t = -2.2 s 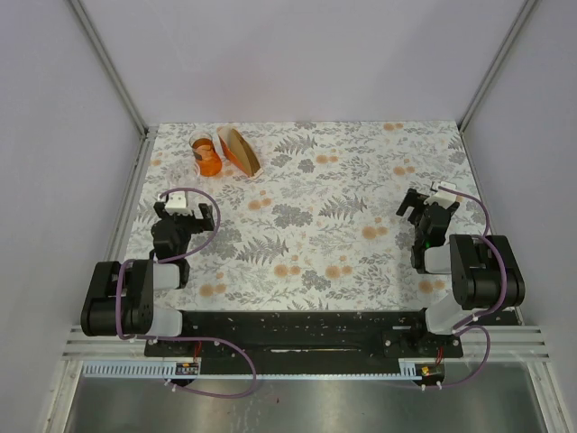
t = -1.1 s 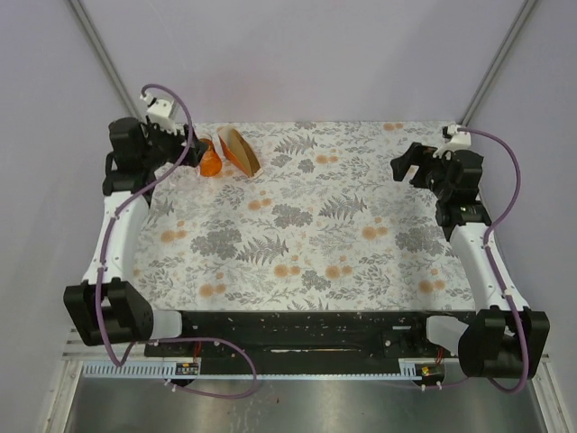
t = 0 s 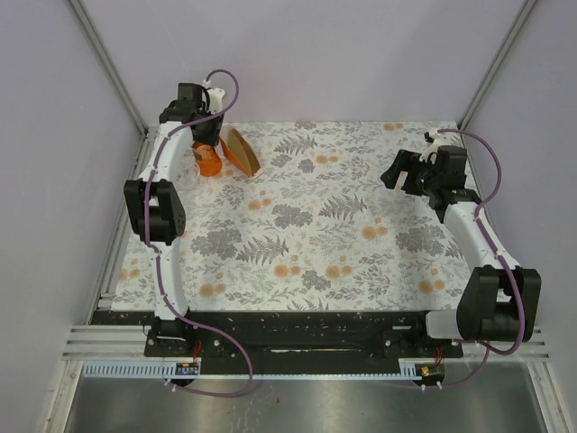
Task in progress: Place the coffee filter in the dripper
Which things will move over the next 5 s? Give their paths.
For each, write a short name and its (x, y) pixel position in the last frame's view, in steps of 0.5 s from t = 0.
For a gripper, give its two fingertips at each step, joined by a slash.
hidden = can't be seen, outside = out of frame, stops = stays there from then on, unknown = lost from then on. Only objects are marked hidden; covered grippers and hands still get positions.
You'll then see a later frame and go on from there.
orange glass carafe: (206, 155) (206, 155) (208, 153) (228, 170) (280, 221) (286, 223) stops
clear dripper: (184, 176) (184, 176) (184, 176) (184, 176) (184, 176) (184, 176) (184, 176) (184, 176) (185, 177) (192, 184) (198, 191)
robot's left gripper: (210, 140)/(217, 143) (213, 144)/(214, 145) (212, 145)/(212, 145) (236, 158)/(236, 158) (286, 217)/(286, 217) (291, 219)/(296, 224) (260, 157)/(280, 172) (157, 167)/(182, 170) (160, 179)/(176, 179) (176, 173)/(177, 173) (185, 188)/(185, 188)
robot's right gripper: (382, 177)/(407, 181) (382, 177)/(407, 181) (383, 177)/(408, 182) (387, 175)/(413, 181) (390, 176)/(416, 182) (389, 175)/(416, 181) (388, 176)/(415, 182) (385, 176)/(411, 182) (383, 178)/(409, 183) (381, 179)/(406, 184) (320, 190)/(341, 189)

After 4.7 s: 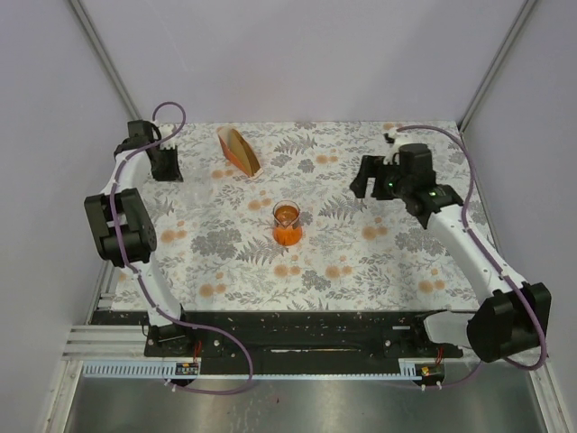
clear dripper: (196, 188) (201, 194) (203, 195) (209, 198) (210, 205) (227, 210) (240, 216) (248, 220) (258, 223) (280, 208) (284, 203)
robot's left gripper: (181, 180)/(181, 180) (187, 189)/(187, 189) (188, 188)/(188, 188) (194, 191)/(194, 191) (195, 198)/(196, 198) (211, 199)/(212, 199) (234, 199)/(234, 199) (239, 201)/(239, 201) (239, 189)/(254, 199) (220, 173)/(242, 181) (216, 176)/(238, 183)
robot's right gripper: (351, 186)/(376, 186) (303, 195)/(322, 194) (291, 210)/(305, 208) (300, 214)/(300, 214) (292, 212)/(293, 211) (282, 215)/(291, 191) (254, 195)/(267, 180) (252, 199)/(254, 197) (264, 203)/(264, 203) (292, 193)/(292, 193) (296, 189)/(296, 189)

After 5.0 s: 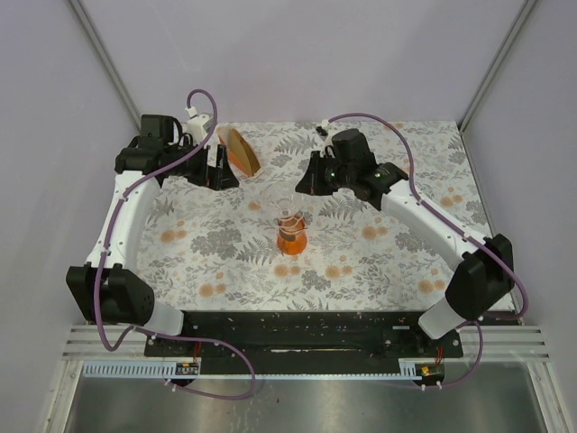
orange pack of filters: (239, 152) (239, 152) (239, 152) (239, 152) (239, 152) (239, 152) (239, 152) (240, 152) (242, 159) (230, 179) (221, 197)
brown paper coffee filter: (240, 150) (240, 150) (240, 150) (240, 150) (240, 150) (240, 150) (240, 150) (240, 151) (239, 160) (224, 179) (216, 197)
robot's left gripper: (216, 176)/(238, 183) (215, 176)/(238, 183) (215, 175)/(238, 183) (215, 175)/(237, 183) (215, 175)/(237, 183) (213, 159)/(236, 167) (216, 140)/(238, 136) (227, 158)/(236, 155) (230, 160)/(230, 160) (217, 173)/(217, 173) (212, 187)/(212, 187)
robot's right gripper: (297, 189)/(297, 189) (301, 197)/(301, 197) (302, 200)/(302, 200) (304, 198)/(304, 198) (297, 196)/(311, 196) (300, 168)/(323, 164) (308, 172)/(332, 166) (312, 176)/(337, 168) (312, 177)/(336, 169) (307, 170)/(328, 163) (258, 169)/(277, 155)

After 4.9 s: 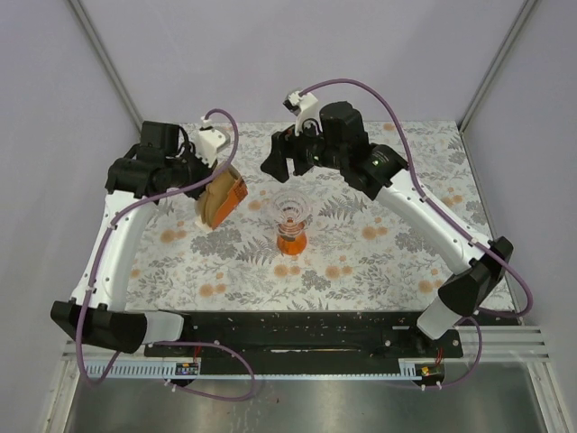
orange pack of filters: (221, 197) (221, 203) (221, 206) (228, 213) (230, 214) (224, 212) (221, 211) (222, 210) (223, 210) (223, 208) (224, 205)
brown paper coffee filter: (215, 196) (219, 204) (222, 208) (228, 215) (230, 216) (225, 215) (223, 214) (223, 214) (222, 214) (218, 212) (216, 209)
robot's left gripper: (211, 185)/(211, 185) (213, 191)/(213, 191) (215, 194)/(215, 194) (221, 196)/(222, 196) (216, 176)/(230, 190) (224, 196)/(235, 211) (231, 193)/(236, 199) (234, 198)/(239, 203) (235, 200)/(235, 200) (227, 205)/(227, 205) (221, 201)/(221, 201)
robot's right gripper: (261, 168)/(280, 154) (242, 183)/(257, 169) (238, 178)/(250, 168) (246, 179)/(246, 179) (249, 187)/(249, 187) (238, 179)/(238, 179) stops

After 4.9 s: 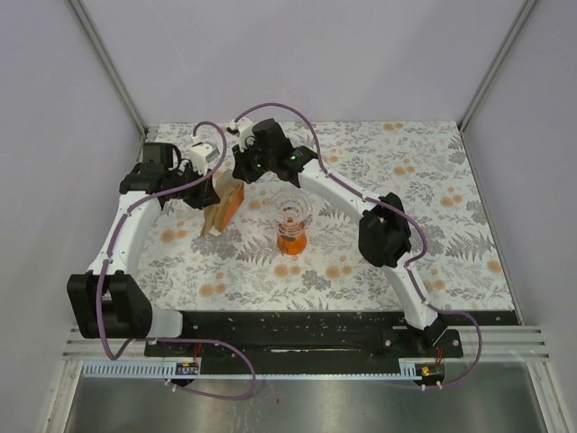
orange pack of filters: (224, 205) (231, 205) (234, 206) stops
robot's left gripper: (220, 200)/(220, 200) (222, 199)/(222, 199) (224, 199)/(224, 199) (225, 194)/(225, 194) (224, 195)/(224, 195) (225, 194)/(225, 194) (226, 190)/(226, 190) (226, 192)/(226, 192) (209, 185)/(219, 193) (201, 203)/(206, 209) (200, 201)/(205, 208)
robot's right gripper: (234, 176)/(234, 176) (237, 179)/(239, 178) (231, 175)/(240, 168) (236, 183)/(252, 173) (240, 175)/(242, 156) (239, 190)/(239, 173) (232, 190)/(232, 181) (232, 190)/(232, 189) (233, 192)/(233, 192) stops

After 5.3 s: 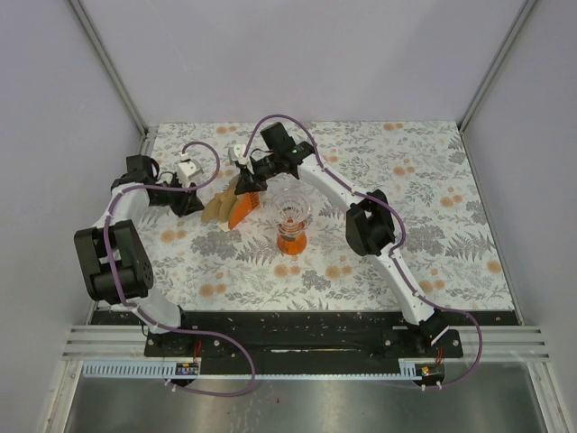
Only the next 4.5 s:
brown paper coffee filter: (215, 205) (215, 205) (215, 205) (217, 206) (218, 207) (220, 201) (221, 192) (215, 181) (215, 178) (225, 183)
robot's left gripper: (203, 204)/(205, 207) (204, 203)/(204, 203) (204, 203)/(205, 203) (211, 204)/(212, 207) (219, 209)/(219, 209) (219, 209)/(219, 209) (219, 203)/(219, 203) (210, 189)/(210, 189) (204, 165)/(204, 165) (220, 186)/(220, 186)
robot's right gripper: (235, 194)/(235, 194) (235, 194)/(235, 193) (235, 194)/(235, 193) (235, 194)/(235, 193) (235, 194)/(235, 193) (236, 195)/(235, 190) (234, 188)/(230, 172) (230, 182)/(229, 159) (227, 164)/(233, 137) (239, 177)/(241, 147)

